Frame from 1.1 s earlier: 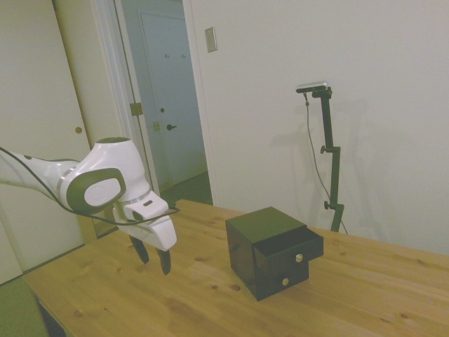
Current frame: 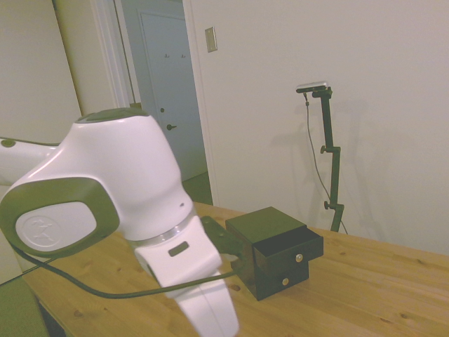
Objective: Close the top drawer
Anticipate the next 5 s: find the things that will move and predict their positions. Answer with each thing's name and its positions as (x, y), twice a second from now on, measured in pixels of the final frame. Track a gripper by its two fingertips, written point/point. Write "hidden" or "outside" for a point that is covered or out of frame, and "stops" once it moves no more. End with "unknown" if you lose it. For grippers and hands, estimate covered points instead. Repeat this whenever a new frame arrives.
gripper: outside/(204, 317) outside/(280, 329) outside/(345, 326) outside/(388, 302) (396, 288)/(350, 271) (382, 289)/(339, 272) (378, 281)/(336, 266) (371, 281)/(337, 269) (355, 273)/(336, 266) (329, 270)/(328, 269) (314, 266)/(314, 266)

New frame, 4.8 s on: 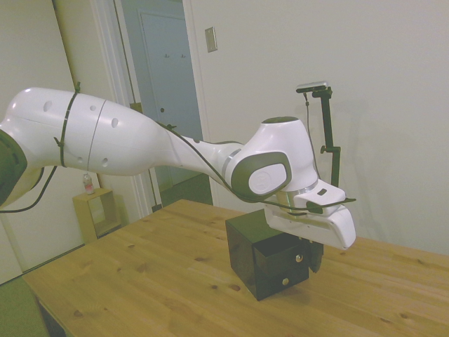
black top drawer with metal knob: (284, 245) (282, 243) (280, 242) (277, 239) (274, 237) (273, 237) (272, 237) (271, 235) stops
gripper: (317, 267)/(317, 267) (313, 265)/(313, 265) (313, 263)/(313, 263) (300, 255)/(300, 255) (296, 258)/(296, 258) (299, 253)/(299, 253) (303, 248)/(303, 248) (305, 241)/(305, 241) (302, 241)/(302, 241) (292, 258)/(292, 258) (216, 262)/(216, 262)

